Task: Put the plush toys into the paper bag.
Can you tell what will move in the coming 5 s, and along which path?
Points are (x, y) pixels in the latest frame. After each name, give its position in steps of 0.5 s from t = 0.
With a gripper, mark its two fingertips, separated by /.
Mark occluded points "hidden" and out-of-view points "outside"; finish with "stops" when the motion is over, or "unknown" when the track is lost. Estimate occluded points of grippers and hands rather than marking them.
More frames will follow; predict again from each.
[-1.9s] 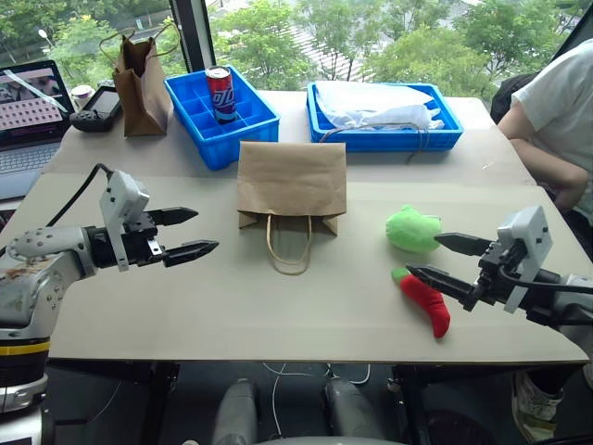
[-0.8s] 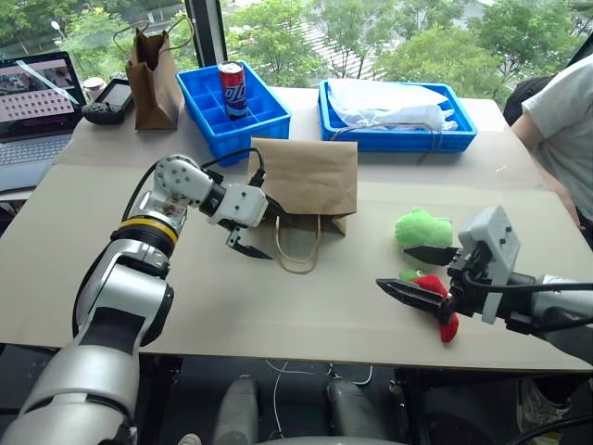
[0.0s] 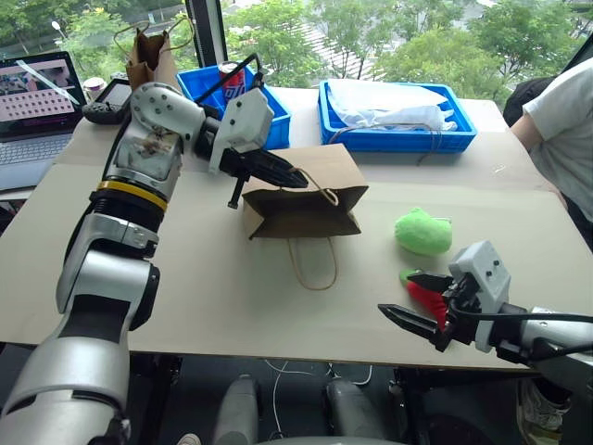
brown paper bag: (303, 194) (304, 204) (307, 206) (306, 202) (306, 198) (309, 187) (302, 189) (292, 191) (309, 184) (317, 204) (314, 203)
green plush toy: (421, 230) (421, 230) (421, 230) (421, 230) (421, 230) (421, 230) (421, 230) (421, 230) (421, 230) (415, 229) (420, 197)
left gripper: (306, 180)/(308, 185) (322, 185)/(323, 190) (332, 184)/(331, 188) (325, 152)/(324, 156) (317, 120)/(317, 125) (312, 102)/(312, 105) (302, 109)/(301, 113) (297, 107)/(297, 111) (321, 102)/(320, 108) (309, 146)/(309, 150) (330, 125)/(330, 129)
right gripper: (406, 277)/(377, 306) (379, 249)/(354, 265) (347, 229)/(329, 238) (339, 234)/(325, 241) (330, 238)/(321, 244) (353, 225)/(342, 230) (432, 196)/(403, 203) (471, 192)/(433, 198) (460, 205)/(423, 212) (435, 216)/(409, 230) (435, 184)/(415, 195)

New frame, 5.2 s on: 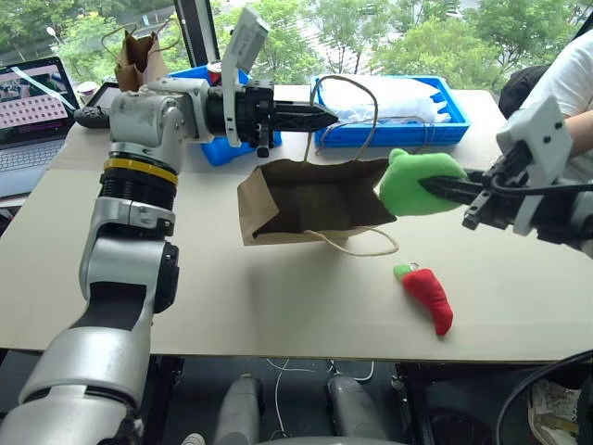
brown paper bag: (312, 202) (320, 204) (320, 197) (317, 200) (321, 204) (325, 208) stops
green plush toy: (422, 184) (367, 196) (326, 206) (334, 210) (336, 209) (335, 209) (338, 210) stops
red chili pepper plush: (429, 299) (429, 299) (429, 299) (429, 299) (429, 299) (429, 299) (431, 298) (435, 298) (441, 287) (421, 208) (329, 212)
left gripper: (338, 117)/(338, 121) (339, 120)/(339, 123) (340, 113)/(340, 117) (338, 122)/(338, 126) (346, 135)/(346, 138) (355, 146)/(354, 150) (356, 147)/(355, 150) (356, 145)/(356, 148) (354, 146)/(354, 150) (361, 148)/(361, 152) (359, 145)/(359, 148)
right gripper: (435, 171)/(418, 182) (381, 184)/(365, 195) (345, 198)/(326, 207) (360, 202)/(325, 216) (402, 233)/(366, 255) (458, 292)/(420, 313) (458, 290)/(431, 305) (461, 286)/(441, 299) (461, 295)/(447, 301) (448, 216)/(437, 222) (352, 212)/(343, 220)

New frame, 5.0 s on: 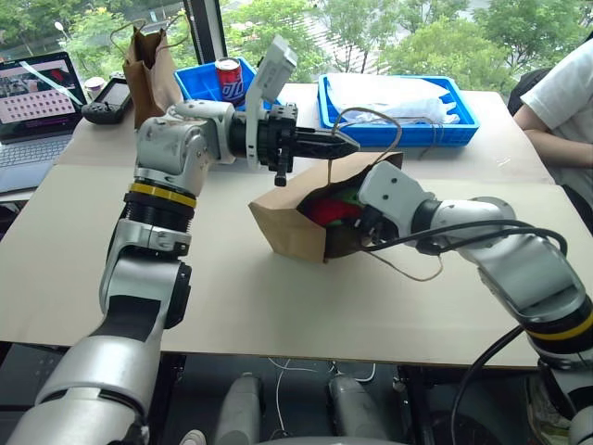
brown paper bag: (329, 206) (330, 207) (326, 210) (322, 199) (319, 186) (307, 203) (311, 206) (316, 206) (311, 205) (315, 206) (314, 210)
green plush toy: (340, 207) (339, 210) (333, 211) (327, 206) (318, 191) hidden (307, 214) (310, 214) (307, 214) hidden hidden
red chili pepper plush: (329, 212) (328, 234) (322, 233) (316, 223) (304, 206) hidden (290, 217) (294, 216) (290, 216) (292, 216) hidden
left gripper: (359, 145)/(359, 148) (360, 144)/(359, 147) (359, 150)/(359, 154) (349, 145)/(349, 149) (321, 131)/(320, 135) (289, 121)/(288, 126) (301, 129)/(307, 136) (222, 88)/(232, 102) (221, 177)/(224, 207) (247, 187)/(252, 219) (266, 193)/(273, 228)
right gripper: (352, 212)/(343, 220) (426, 181)/(384, 201) (420, 249)/(415, 251) (405, 193)/(400, 195) (380, 122)/(376, 125) (361, 119)/(358, 122) (372, 165)/(366, 169) (444, 151)/(435, 155) (365, 245)/(353, 256) (316, 219)/(309, 222) (302, 212)/(296, 215)

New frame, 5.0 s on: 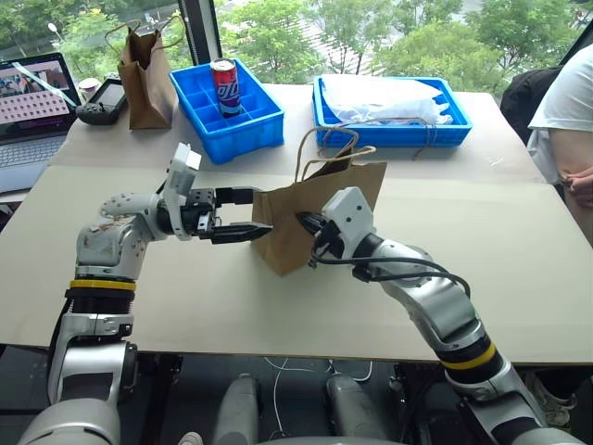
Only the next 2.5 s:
brown paper bag: (314, 210) (318, 217) (326, 227) (334, 245) (334, 257) (334, 267)
left gripper: (266, 193)/(273, 228) (273, 203)/(279, 229) (278, 211)/(282, 226) (283, 217)/(285, 222) (273, 226)/(276, 232) (266, 233)/(269, 240)
right gripper: (302, 212)/(296, 215) (340, 238)/(335, 241) (391, 270)/(386, 273) (438, 304)/(434, 307) (445, 304)/(440, 306) (450, 303)/(446, 306)

